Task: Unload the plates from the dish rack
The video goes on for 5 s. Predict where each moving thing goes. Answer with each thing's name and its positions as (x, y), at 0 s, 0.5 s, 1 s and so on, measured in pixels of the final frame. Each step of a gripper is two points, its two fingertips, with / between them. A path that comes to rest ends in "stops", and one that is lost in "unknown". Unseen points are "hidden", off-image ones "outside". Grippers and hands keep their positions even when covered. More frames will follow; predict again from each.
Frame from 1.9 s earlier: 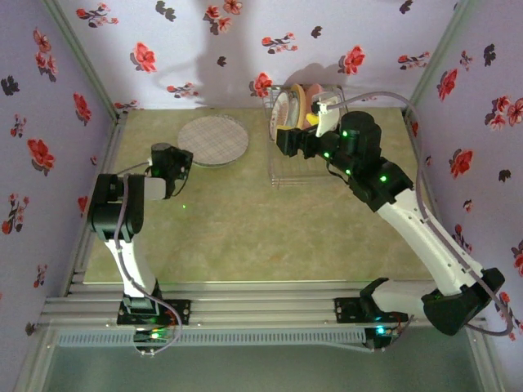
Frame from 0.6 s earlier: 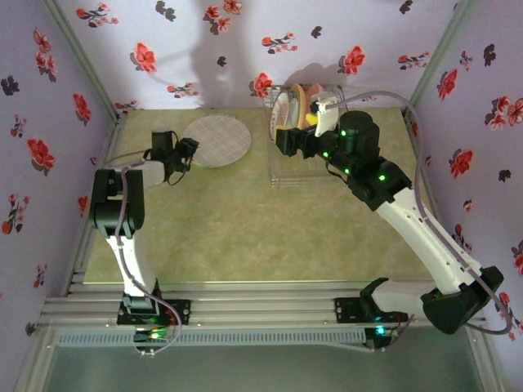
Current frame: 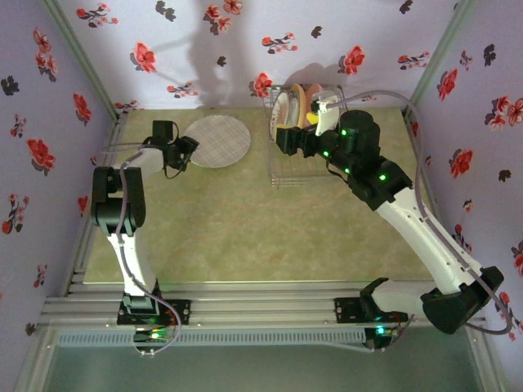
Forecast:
pink plate: (312, 112) (312, 112) (312, 112) (312, 112) (312, 112) (311, 112) (315, 109) (325, 102) (336, 95) (346, 88) (322, 104)
robot's left gripper: (187, 159)/(193, 146) (181, 165)/(190, 150) (188, 139)/(202, 124) (188, 149)/(205, 137) (178, 151)/(195, 141) (177, 151)/(194, 143) (177, 151)/(194, 143) (178, 151)/(195, 142) (181, 147)/(198, 138) (205, 138)/(222, 129) (242, 130)/(260, 122)
robot's right gripper: (280, 120)/(308, 112) (284, 113)/(315, 108) (327, 94)/(351, 97) (322, 107)/(337, 108) (320, 108)/(330, 109) (325, 105)/(328, 106) (322, 101)/(325, 101) (326, 94)/(327, 94) (341, 75)/(342, 75) (365, 71)/(366, 71) (374, 89)/(375, 89)

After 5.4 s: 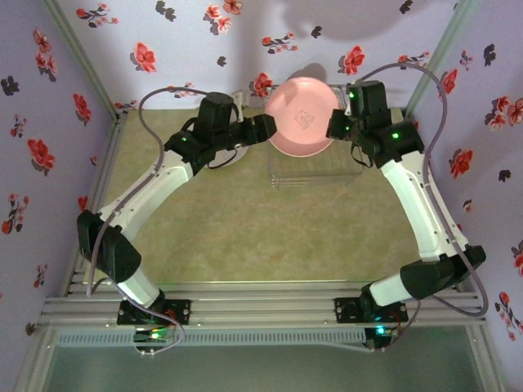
pink plate: (302, 117) (293, 122) (259, 144) (241, 170) (228, 195) (225, 207) stops
robot's left gripper: (255, 129)/(272, 122) (256, 130)/(257, 130) (229, 149)/(230, 149) (187, 209)/(188, 209) (194, 216)/(194, 216) (197, 219)/(197, 219) (195, 225)/(205, 217) (189, 220)/(204, 208) (175, 213)/(191, 201) (170, 202)/(187, 190) (169, 202)/(186, 190)
robot's right gripper: (339, 115)/(340, 115) (327, 123)/(328, 123) (299, 128)/(325, 130) (267, 171)/(290, 158) (260, 170)/(282, 155) (263, 165)/(287, 151) (287, 120)/(315, 114) (296, 105)/(316, 103) (298, 102)/(311, 102) (301, 103)/(313, 103) (298, 106)/(312, 107)

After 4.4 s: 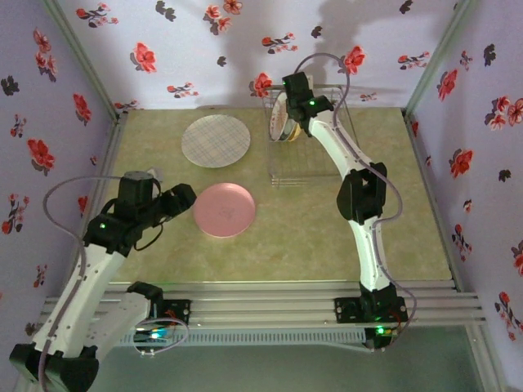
yellow plate: (295, 113) (295, 113) (295, 113) (295, 113) (295, 113) (297, 109) (299, 102) (304, 98) (311, 96) (329, 96) (345, 103)
robot's left gripper: (170, 203)/(187, 191) (169, 202)/(186, 190) (169, 202)/(186, 190) (169, 202)/(187, 190) (169, 202)/(187, 190) (170, 202)/(187, 190) (170, 201)/(188, 189) (170, 201)/(188, 189) (170, 201)/(188, 189) (173, 193)/(191, 181) (207, 164)/(225, 154)
robot's right gripper: (301, 103)/(313, 103) (297, 106)/(312, 107) (302, 105)/(310, 105) (302, 104)/(309, 104) (302, 103)/(306, 103) (303, 96)/(306, 96) (309, 90)/(311, 90) (314, 86)/(315, 86) (323, 85)/(324, 84) (340, 85)/(341, 85) (384, 92)/(385, 92)

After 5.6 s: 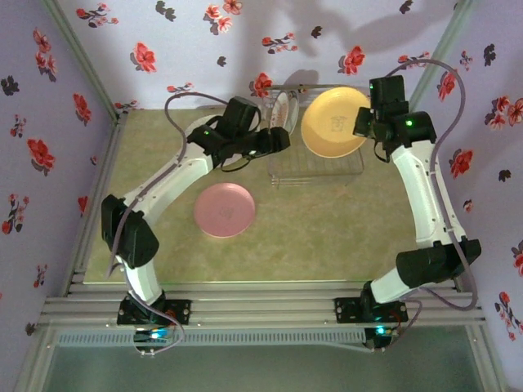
yellow plate: (337, 122) (320, 130) (300, 136) (260, 158) (221, 193) (222, 206) stops
robot's left gripper: (266, 147)/(285, 140) (270, 144)/(283, 139) (272, 142)/(272, 141) (214, 159)/(215, 159) (189, 211)/(189, 211) (190, 217)/(190, 217) (193, 214)/(193, 214) (193, 214)/(198, 211) (188, 213)/(202, 206) (176, 202)/(192, 191) (163, 197)/(179, 184)
robot's right gripper: (372, 118)/(373, 119) (350, 130)/(351, 130) (339, 132)/(347, 136) (308, 118)/(330, 124) (269, 148)/(289, 142) (265, 151)/(284, 143) (265, 150)/(285, 144) (273, 145)/(296, 141) (311, 107)/(331, 112) (300, 104)/(316, 108) (298, 107)/(310, 109)

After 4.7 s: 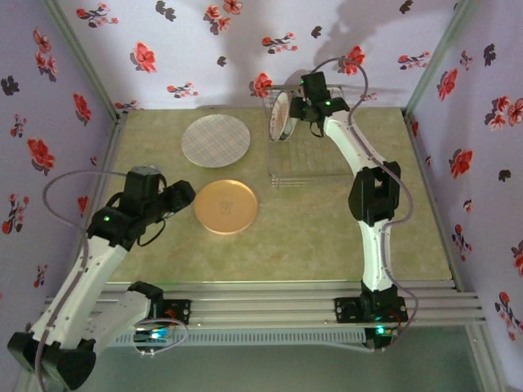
white plate with green lettered rim: (288, 115) (288, 115) (288, 115) (293, 111) (297, 106) (302, 101) (326, 101) (333, 107) (320, 118) (305, 118) (300, 122)
robot's left gripper: (168, 200)/(184, 188) (161, 192)/(177, 180) (161, 192)/(177, 179) (161, 192)/(178, 179) (162, 191)/(179, 179) (165, 185)/(182, 173) (199, 163)/(215, 152) (238, 141)/(253, 129) (263, 138)/(275, 124) (268, 132)/(278, 120) (274, 124)/(275, 124)
robot's right gripper: (299, 105)/(313, 107) (297, 107)/(308, 108) (298, 109)/(302, 109) (299, 108)/(301, 108) (299, 106)/(300, 106) (311, 89)/(312, 89) (343, 85)/(344, 85) (360, 105)/(362, 106) (345, 114)/(346, 115) (330, 116)/(331, 118) (327, 120)/(328, 122)

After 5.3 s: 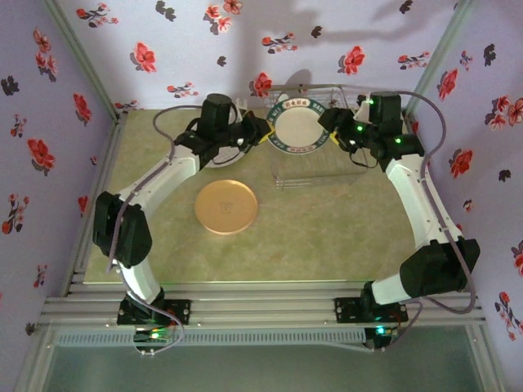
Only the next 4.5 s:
white plate with green lettered rim: (297, 126) (253, 150) (226, 202) (223, 210) stops
robot's left gripper: (270, 128)/(270, 128) (221, 152)/(221, 152) (198, 210)/(198, 209) (197, 212)/(197, 212) (199, 211)/(202, 208) (194, 215)/(205, 207) (187, 207)/(205, 196) (181, 171)/(200, 158) (193, 143)/(211, 130) (184, 139)/(202, 126)
robot's right gripper: (322, 116)/(331, 128) (310, 123)/(327, 131) (289, 131)/(310, 130) (289, 131)/(310, 131) (288, 132)/(309, 131) (287, 133)/(308, 133) (291, 129)/(315, 131) (311, 107)/(336, 113) (302, 104)/(326, 108) (285, 106)/(307, 109)

